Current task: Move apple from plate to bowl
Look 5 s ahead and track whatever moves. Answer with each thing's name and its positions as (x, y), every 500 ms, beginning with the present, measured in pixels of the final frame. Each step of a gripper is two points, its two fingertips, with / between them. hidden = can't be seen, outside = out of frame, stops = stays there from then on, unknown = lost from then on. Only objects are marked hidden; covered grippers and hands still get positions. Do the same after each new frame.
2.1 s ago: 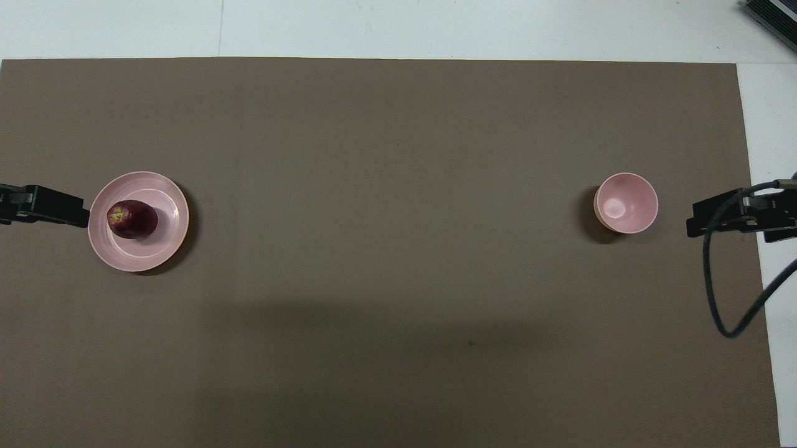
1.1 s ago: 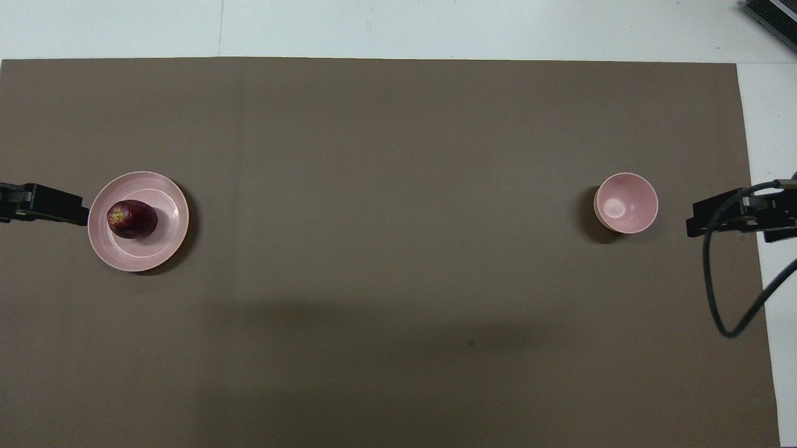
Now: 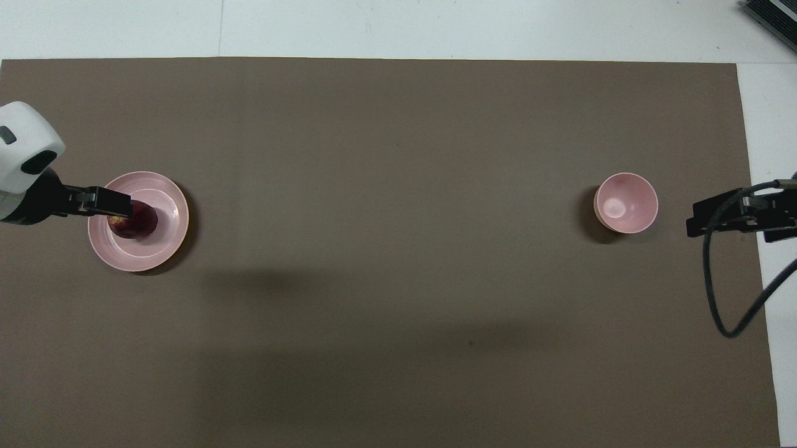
dark red apple: (132, 219) (132, 219) (132, 219) (130, 219) (116, 214) (99, 189) (127, 197) (157, 228) (218, 248) (320, 248) (394, 216)
robot's left gripper: (126, 210)/(65, 209) (126, 210)/(72, 207) (147, 211)/(100, 209) (153, 216)/(111, 214) (139, 211)/(101, 209) (117, 181)/(78, 180) (156, 189)/(115, 196) (174, 215)/(133, 238) (247, 232)/(209, 262) (343, 231)/(318, 274) (408, 192)/(402, 242)
robot's right gripper: (771, 232)/(698, 226) (771, 232)/(698, 226) (772, 232)/(699, 226) (764, 233)/(691, 228) (763, 232)/(692, 232) (753, 221)/(684, 222) (692, 206)/(643, 202) (595, 183)/(567, 167) (505, 179)/(481, 150) (492, 193)/(477, 156) (473, 219)/(455, 185)

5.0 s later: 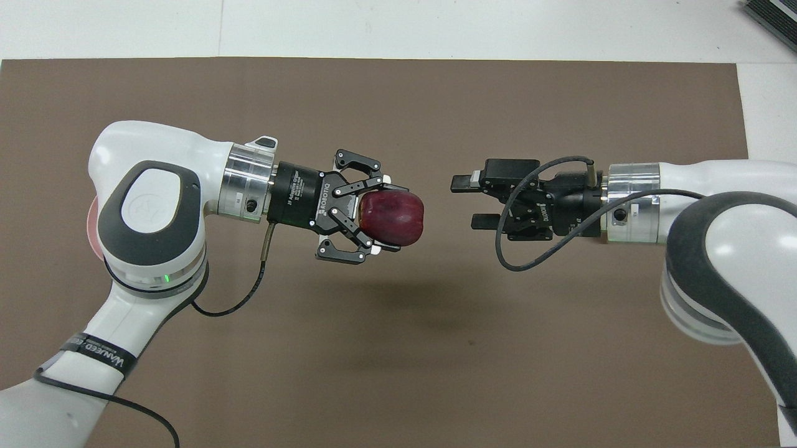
dark red apple: (391, 217) (426, 214) (444, 217) (457, 215) (496, 214) (568, 221) (613, 220) (618, 214) (623, 208) (628, 208) (631, 209)
robot's left gripper: (405, 194)/(398, 244) (440, 188)/(441, 239) (454, 190)/(458, 241) (452, 188)/(456, 242) (420, 173)/(422, 236) (372, 167)/(364, 226) (337, 166)/(315, 218) (306, 156)/(275, 200) (217, 155)/(175, 188) (132, 161)/(75, 169) (80, 186)/(13, 181)
robot's right gripper: (474, 218)/(456, 183) (460, 227)/(439, 194) (455, 230)/(434, 198) (454, 227)/(435, 199) (506, 219)/(485, 196) (589, 225)/(556, 214) (647, 211)/(606, 213) (660, 193)/(620, 198) (650, 197)/(612, 201) (656, 191)/(609, 197) (685, 191)/(630, 189)

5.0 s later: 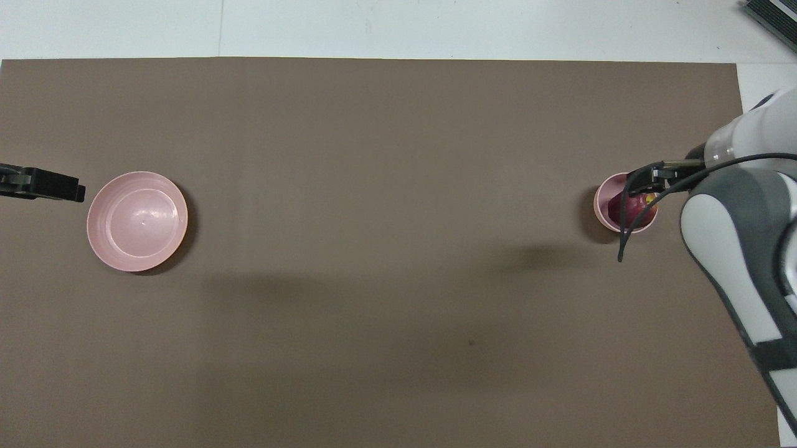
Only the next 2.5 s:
robot's left gripper: (78, 190)/(11, 185) (68, 213)/outside stops
robot's right gripper: (690, 191)/(634, 189) (759, 219)/(691, 215) (774, 233)/(703, 230) (777, 230)/(706, 231) (782, 230)/(711, 231) (783, 230)/(712, 231)

